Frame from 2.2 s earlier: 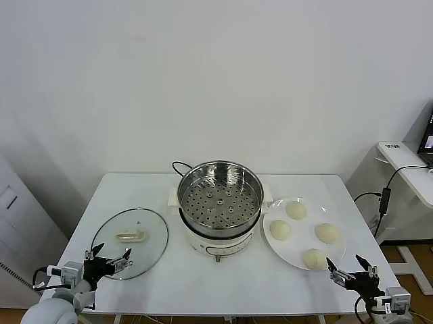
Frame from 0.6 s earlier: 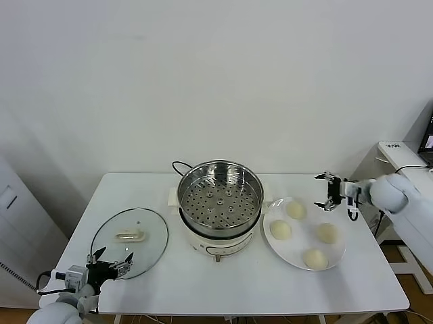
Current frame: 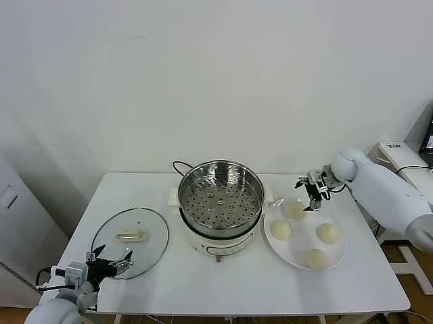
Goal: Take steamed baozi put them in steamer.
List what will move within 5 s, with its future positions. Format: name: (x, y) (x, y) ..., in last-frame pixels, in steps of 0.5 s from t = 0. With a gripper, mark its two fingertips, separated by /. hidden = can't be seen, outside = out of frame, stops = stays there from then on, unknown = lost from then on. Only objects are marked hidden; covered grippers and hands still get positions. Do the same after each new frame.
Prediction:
white baozi: (296, 210) (296, 210) (295, 210) (294, 194) (281, 166) (250, 150) (231, 166) (225, 180) (223, 184) stops
robot's right gripper: (297, 190)/(305, 211) (295, 196)/(303, 216) (294, 204)/(299, 218) (295, 198)/(300, 209) (279, 153)/(286, 165) (237, 146)/(249, 155) (224, 168)/(238, 172) (219, 181)/(233, 185) (216, 185)/(232, 189) (215, 174)/(237, 181) (244, 157)/(266, 171)

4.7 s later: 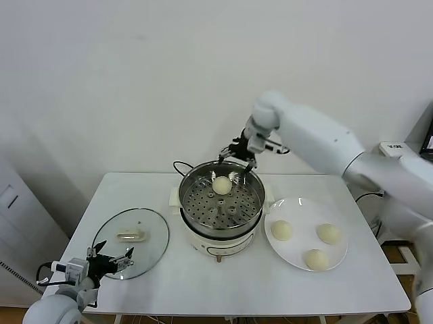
white baozi: (281, 230) (281, 230) (281, 230) (281, 230) (281, 230) (281, 230) (285, 224) (292, 204) (272, 178) (225, 176) (204, 189)
robot's right gripper: (223, 165)/(246, 174) (259, 158)/(278, 177) (282, 179)/(293, 200) (281, 201)/(291, 222) (281, 218)/(290, 239) (281, 224)/(286, 237) (285, 223)/(290, 234) (296, 198)/(301, 209) (270, 173)/(274, 185) (227, 173)/(228, 184) (206, 185)/(206, 197)

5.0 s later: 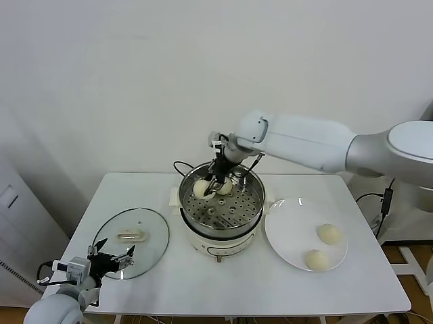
white baozi: (204, 189) (201, 196) stops
white baozi: (316, 259) (316, 259) (316, 259) (316, 259) (316, 259) (316, 259) (316, 259) (316, 259) (315, 259) (316, 247) (301, 192)
robot's right gripper: (206, 185)/(206, 197) (204, 192)/(204, 203) (204, 189)/(203, 209) (235, 170)/(237, 192) (288, 184)/(296, 207) (306, 212)/(317, 235) (312, 234)/(326, 257) (312, 247)/(324, 268) (313, 253)/(320, 266) (315, 245)/(321, 255) (302, 183)/(309, 193)

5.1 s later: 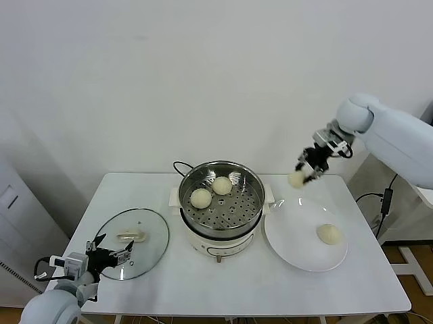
white baozi: (297, 179) (255, 163) (241, 188) (227, 212) (222, 219) stops
robot's right gripper: (296, 173)/(303, 182) (249, 158)/(258, 166) (223, 192)/(235, 196) (221, 216)/(233, 217) (213, 222)/(231, 222) (214, 195)/(239, 199) (258, 164)/(281, 176) (302, 173)/(317, 193) (321, 197)/(333, 218) (326, 213)/(337, 235) (325, 223)/(335, 244)

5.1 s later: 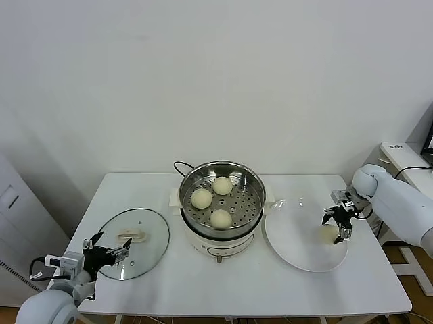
white baozi: (328, 234) (329, 234) (321, 207) (289, 182) (258, 179) (249, 189) (244, 198) (244, 201) stops
robot's left gripper: (102, 236)/(129, 242) (101, 237)/(128, 242) (101, 238)/(129, 243) (103, 239)/(130, 244) (103, 240)/(130, 246) (103, 239)/(130, 245) (104, 238)/(130, 244) (104, 238)/(130, 244) (100, 235)/(127, 240) (102, 228)/(129, 235) (101, 221)/(126, 235)
robot's right gripper: (325, 224)/(335, 243) (328, 229)/(334, 240) (319, 202)/(324, 214) (288, 178)/(291, 190) (261, 175)/(262, 187) (251, 185)/(251, 197) (246, 193)/(246, 205) (245, 185)/(243, 206) (247, 149)/(238, 168) (279, 129)/(261, 142) (321, 169)/(298, 174)

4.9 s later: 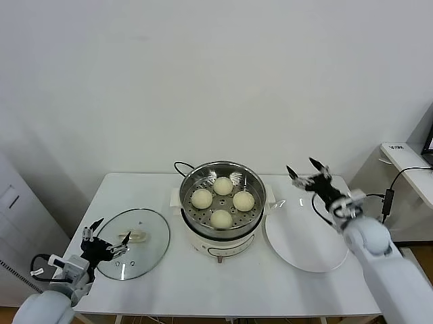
glass lid with cream handle: (131, 243) (131, 243) (131, 243) (131, 243) (130, 243) (127, 240) (122, 234) (112, 212) (124, 192) (154, 186) (173, 185)
robot's left gripper: (102, 223)/(128, 235) (104, 218)/(122, 236) (115, 224)/(122, 241) (122, 225)/(126, 242) (126, 221)/(129, 237) (127, 219)/(129, 229) (120, 217)/(121, 218) (109, 192)/(110, 193) (120, 170)/(120, 172) (150, 164)/(150, 165) (179, 164)/(180, 165)
robot's right gripper: (313, 158)/(291, 164) (336, 194)/(312, 195) (340, 203)/(315, 203) (337, 209)/(312, 209) (335, 211)/(311, 210) (336, 211)/(311, 211) (336, 209)/(311, 209) (336, 206)/(312, 207) (336, 206)/(312, 207) (338, 210)/(314, 211) (338, 211)/(313, 212)

